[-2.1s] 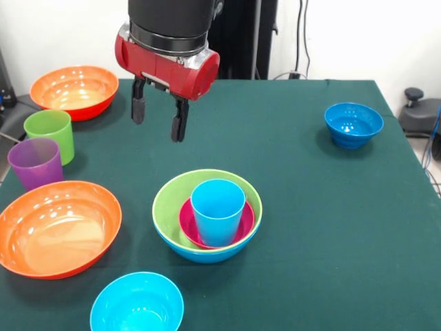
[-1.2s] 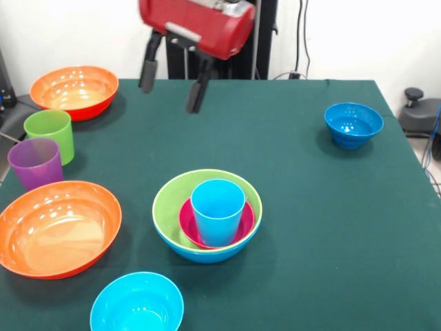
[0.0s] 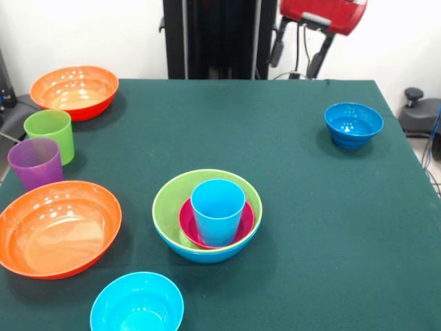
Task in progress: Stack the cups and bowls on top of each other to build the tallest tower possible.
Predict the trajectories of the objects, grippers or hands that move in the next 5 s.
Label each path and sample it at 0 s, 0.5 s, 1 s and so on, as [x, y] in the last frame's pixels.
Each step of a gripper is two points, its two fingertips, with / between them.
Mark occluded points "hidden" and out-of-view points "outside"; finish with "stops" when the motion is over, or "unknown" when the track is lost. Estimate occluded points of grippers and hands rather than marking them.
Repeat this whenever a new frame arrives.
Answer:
gripper: [303, 80]/[275, 70] [315, 85]/[289, 77] [283, 130]/[259, 124] [320, 130]/[298, 124] [373, 112]/[349, 105] [354, 102]/[327, 94] [302, 116]/[279, 107] [340, 107]/[317, 98] [367, 67]/[342, 59] [346, 63]/[322, 54] [328, 88]/[306, 79]

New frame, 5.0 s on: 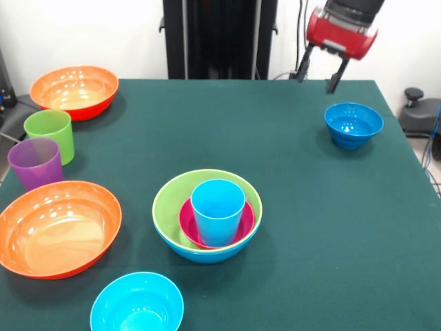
gripper: [327, 90]/[305, 81] [308, 115]/[288, 105] [296, 121]/[278, 111] [299, 99]/[279, 89] [322, 68]/[298, 57] [365, 71]/[340, 62] [368, 91]/[343, 83] [321, 117]/[299, 109] [307, 130]/[287, 121] [318, 130]/[297, 122] [321, 125]/[300, 117]

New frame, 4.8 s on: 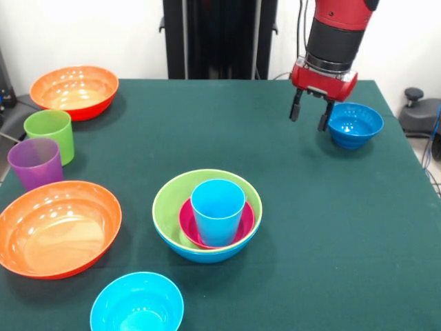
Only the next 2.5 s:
small dark blue bowl: [354, 125] [354, 125] [352, 125] [332, 127] [337, 126] [350, 125]
gripper: [319, 127]/[299, 119] [334, 121]/[313, 114] [361, 120]/[340, 114] [317, 140]/[297, 134] [277, 142]/[258, 135] [281, 140]/[262, 134]

